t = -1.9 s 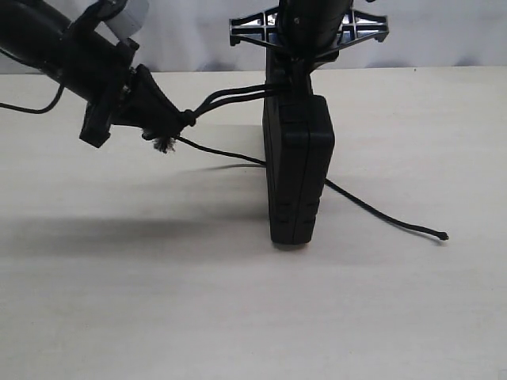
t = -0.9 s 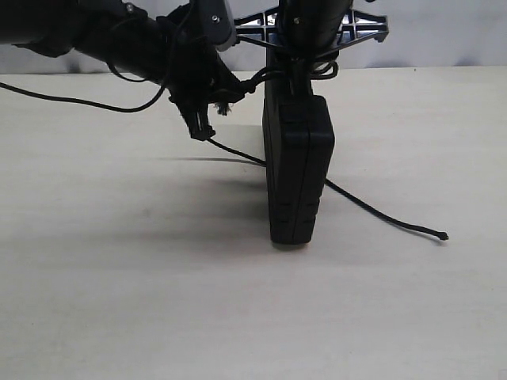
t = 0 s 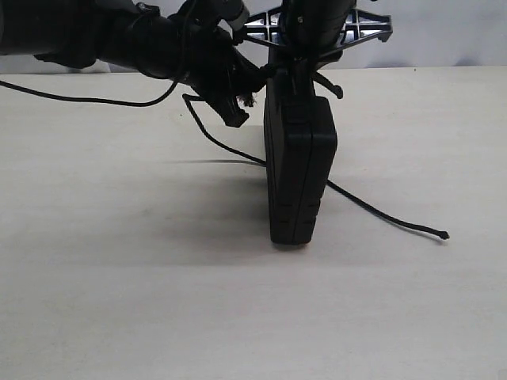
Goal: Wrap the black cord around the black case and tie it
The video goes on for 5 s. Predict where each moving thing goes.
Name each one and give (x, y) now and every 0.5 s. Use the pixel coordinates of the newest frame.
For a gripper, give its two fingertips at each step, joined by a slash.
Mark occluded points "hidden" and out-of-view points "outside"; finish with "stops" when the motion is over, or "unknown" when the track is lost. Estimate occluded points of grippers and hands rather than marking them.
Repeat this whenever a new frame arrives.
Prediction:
black cord: (298, 147) (299, 147) (300, 147) (300, 147) (300, 147) (301, 147) (304, 147) (310, 145) stops
robot's left gripper: (265, 80)/(267, 84) (263, 76)/(270, 89) (258, 74)/(269, 100) (231, 56)/(249, 99) (202, 69)/(215, 111) (207, 72)/(220, 112) (227, 95)/(228, 98) (253, 88)/(253, 88) (262, 73)/(262, 74) (269, 84)/(275, 99) (235, 67)/(251, 101)
robot's right gripper: (284, 71)/(303, 70) (284, 71)/(303, 70) (284, 70)/(303, 70) (283, 69)/(302, 68) (283, 69)/(302, 68) (283, 69)/(302, 68) (283, 69)/(302, 68) (295, 69)/(314, 68) (287, 66)/(306, 66) (284, 70)/(303, 69) (284, 70)/(302, 69)

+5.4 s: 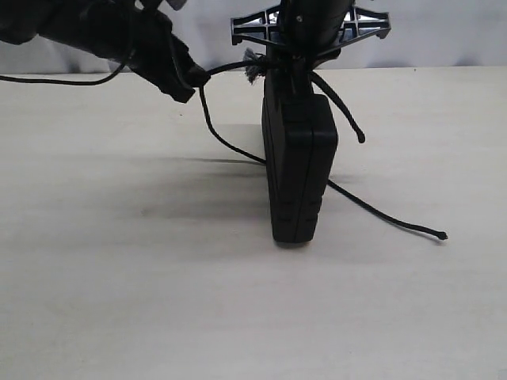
black case: (299, 158) (299, 158) (299, 158) (298, 158) (297, 158) (285, 159) (266, 166) (250, 192) stops
black cord: (306, 142) (308, 144) (312, 146) (312, 146) (311, 146) (302, 146) (289, 153) (283, 180) stops
robot's left gripper: (188, 54)/(209, 82) (220, 61)/(233, 92) (262, 78)/(263, 80) (275, 85)/(276, 86) (221, 50)/(241, 80) outside outside outside (166, 33)/(170, 36) (218, 154)/(225, 180) (219, 146)/(228, 174)
robot's right gripper: (283, 70)/(301, 69) (282, 70)/(301, 69) (282, 70)/(300, 69) (282, 70)/(301, 69) (280, 70)/(299, 69) (279, 69)/(297, 68) (212, 82)/(231, 82) (204, 153)/(207, 154) (276, 111)/(279, 110) (382, 143)/(385, 142) (378, 197)/(398, 189)

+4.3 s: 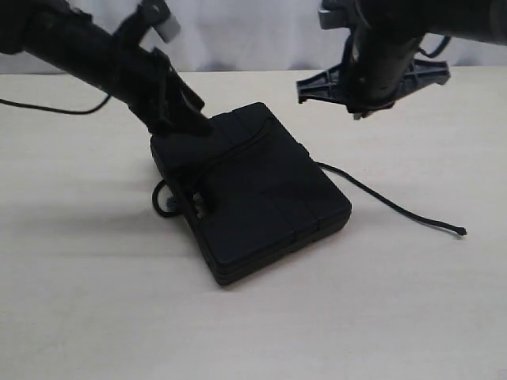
black case: (250, 192) (250, 192) (250, 192) (262, 197) (265, 199) (241, 196) (234, 196) stops
black cord: (283, 180) (282, 182) (281, 183) (289, 186) (292, 187) (280, 191) (277, 192) (282, 191) (288, 189) stops
robot's left gripper: (205, 112)/(215, 135) (219, 147)/(228, 174) (219, 146)/(228, 174) (225, 152)/(233, 179) (216, 173)/(223, 198) (205, 161)/(212, 187) (199, 138)/(203, 169) (206, 161)/(206, 165) (222, 127)/(223, 131) (220, 118)/(227, 150) (220, 119)/(227, 150)
robot's right gripper: (354, 114)/(357, 113) (392, 171)/(397, 170) (380, 204)/(392, 199) (425, 198)/(428, 196) (372, 194)/(375, 193) (315, 217)/(317, 216) (327, 168)/(329, 168) (347, 162)/(350, 161) (346, 162)/(348, 161) (388, 172)/(399, 170) (381, 231)/(401, 224)

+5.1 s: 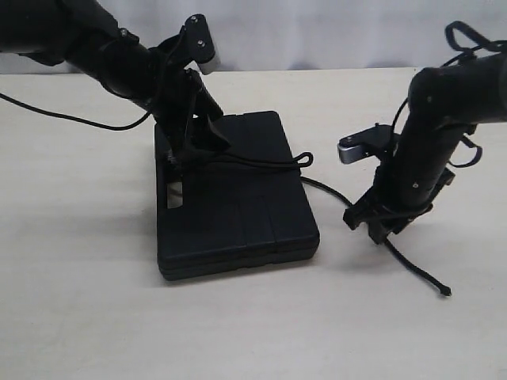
black cord: (292, 188) (297, 185) (303, 182) (305, 181) (305, 181) (305, 181) (305, 179) (302, 169) (288, 164) (271, 161) (264, 160)
robot's left gripper: (220, 119)/(227, 150) (220, 117)/(227, 148) (219, 116)/(227, 147) (219, 117)/(227, 148) (218, 115)/(228, 145) (217, 116)/(229, 144) (216, 114)/(229, 142) (216, 112)/(228, 141) (215, 110)/(228, 139) (217, 114)/(229, 142) (226, 134)/(229, 166)
robot's right gripper: (372, 238)/(391, 229) (405, 221)/(407, 219) (403, 137)/(406, 135) (419, 139)/(429, 136) (439, 232)/(452, 241) (453, 237)/(465, 247) (432, 214)/(455, 233) (397, 168)/(419, 180) (355, 147)/(376, 154) (336, 164)/(341, 164) (335, 160)/(338, 160)

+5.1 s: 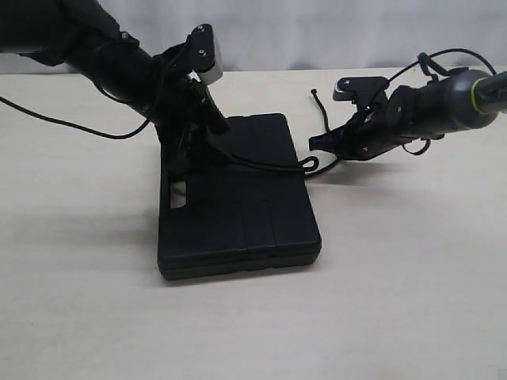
black cord: (264, 160) (263, 161) (263, 157) (262, 152) (261, 148) (259, 140) (253, 125) (248, 125) (245, 126) stops
robot's left gripper: (229, 135)/(230, 168) (248, 164)/(241, 200) (236, 158)/(236, 158) (225, 144)/(228, 154) (248, 150)/(248, 180) (234, 138)/(235, 140) (228, 104)/(228, 105) (213, 103)/(214, 104) (206, 107)/(207, 108) (206, 100)/(207, 101) (223, 116)/(223, 117)
robot's right gripper: (336, 157)/(339, 157) (334, 162)/(336, 161) (343, 147)/(345, 147) (343, 146)/(345, 146) (342, 146)/(345, 146) (343, 143)/(345, 142) (325, 140)/(328, 139) (319, 143)/(321, 142) (313, 141)/(316, 139) stops

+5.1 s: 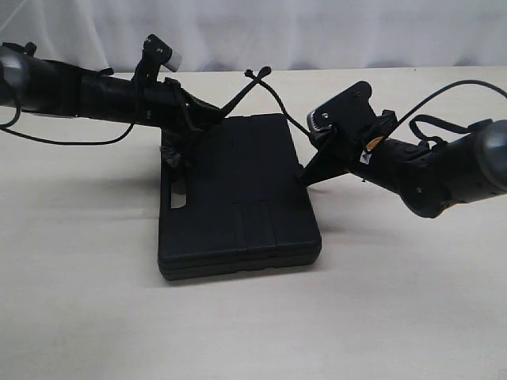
black cord: (246, 129) (246, 125) (245, 127) (233, 134) (252, 138) (249, 137) (246, 135) (241, 131) (238, 131) (236, 131) (236, 126)
robot's left gripper: (222, 117)/(223, 118) (226, 104)/(227, 104) (203, 113)/(203, 114) (200, 114)/(200, 115) (200, 109)/(201, 110) (200, 109)/(201, 109) (214, 114)/(215, 115) (215, 118)/(216, 118) (211, 113)/(211, 114) (212, 118)/(213, 118) (217, 115)/(217, 115)
robot's right gripper: (313, 137)/(315, 136) (312, 135)/(315, 133) (316, 136)/(318, 135) (306, 148)/(308, 146) (341, 157)/(372, 161) (340, 155)/(347, 156) (325, 157)/(328, 157) (297, 144)/(299, 143) (287, 144)/(289, 143) (284, 143)/(286, 142) (282, 143)/(284, 141)

